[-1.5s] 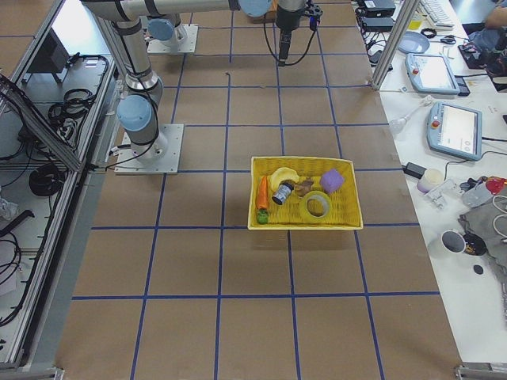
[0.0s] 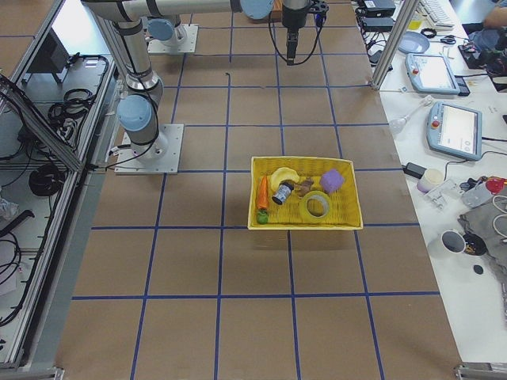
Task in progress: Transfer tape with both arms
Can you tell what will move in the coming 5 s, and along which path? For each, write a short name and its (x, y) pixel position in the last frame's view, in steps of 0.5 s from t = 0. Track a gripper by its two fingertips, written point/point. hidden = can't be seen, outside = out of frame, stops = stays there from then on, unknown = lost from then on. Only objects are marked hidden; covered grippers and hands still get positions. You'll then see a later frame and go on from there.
yellow tape roll: (315, 207) (315, 207) (315, 207) (315, 207) (315, 207) (315, 207) (315, 207) (315, 208) (319, 200) (323, 172) (308, 127)
robot's right gripper: (291, 48)/(290, 64) (291, 49)/(290, 65) (291, 49)/(290, 65) (293, 51)/(293, 67) (300, 80)/(305, 99) (303, 144)/(312, 167) (308, 179)/(320, 200) (304, 188)/(312, 202) (311, 192)/(314, 197) (320, 157)/(323, 161) (312, 108)/(313, 112)

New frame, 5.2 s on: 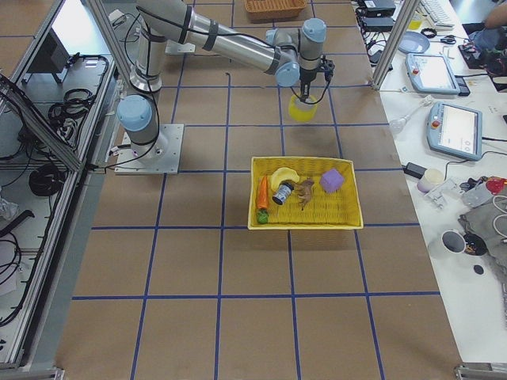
yellow tape roll: (303, 108) (290, 100) (277, 93) (264, 86) (263, 85) (263, 85) (263, 86) (263, 87) (264, 88) (268, 82) (272, 76)
robot's left gripper: outside outside outside outside outside (277, 1)/(279, 9) (276, 44)/(279, 54) (268, 66)/(270, 77) (268, 80)/(268, 86) (269, 80)/(269, 82) (275, 48)/(275, 50)
robot's right gripper: (303, 98)/(304, 101) (276, 86)/(275, 90) (264, 78)/(264, 81) (265, 72)/(263, 82) (279, 75)/(279, 88) (289, 82)/(290, 97) (285, 65)/(287, 80) (283, 53)/(286, 68) stops

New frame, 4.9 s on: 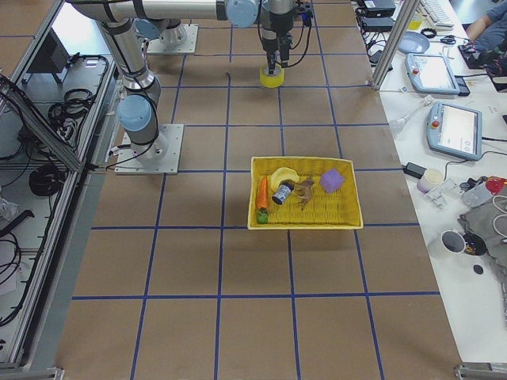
robot's left gripper: (273, 55)/(274, 58) (281, 8)/(281, 10) outside outside outside outside outside outside outside stops

